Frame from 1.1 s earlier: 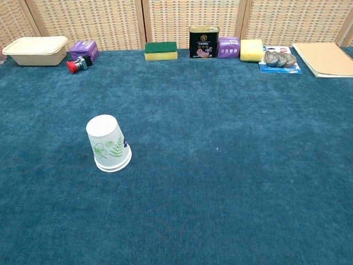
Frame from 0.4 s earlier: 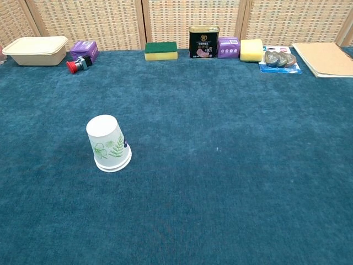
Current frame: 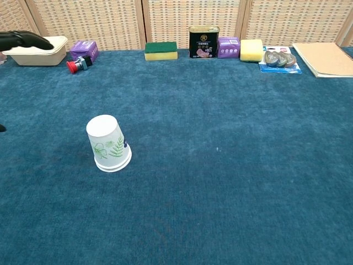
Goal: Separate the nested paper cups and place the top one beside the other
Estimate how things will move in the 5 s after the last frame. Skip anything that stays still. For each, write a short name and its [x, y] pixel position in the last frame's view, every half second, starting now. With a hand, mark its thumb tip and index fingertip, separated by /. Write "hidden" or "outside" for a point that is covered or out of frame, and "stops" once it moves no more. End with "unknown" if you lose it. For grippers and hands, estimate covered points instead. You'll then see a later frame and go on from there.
white paper cup with leaf print: [108, 142] [108, 142] [108, 142] [108, 142] [108, 142] [107, 138] [100, 121] [75, 99] [60, 109] [63, 126] [69, 132]
five-fingered robot hand: [5, 129]/[53, 47] [60, 136]/[106, 73] [87, 145]/[120, 105] [91, 144]/[119, 108] [94, 142]/[116, 115] [95, 136]/[114, 113] [85, 118]/[106, 94] [56, 95]/[78, 68] [41, 105]/[62, 80] [47, 123]/[66, 99] [54, 130]/[73, 107]

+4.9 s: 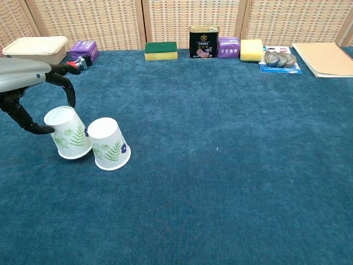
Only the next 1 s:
white paper cup with leaf print: [69, 132] [70, 132] [74, 140]
five-fingered robot hand: [54, 130]/[73, 107] [55, 130]/[74, 107] [52, 128]/[76, 100]

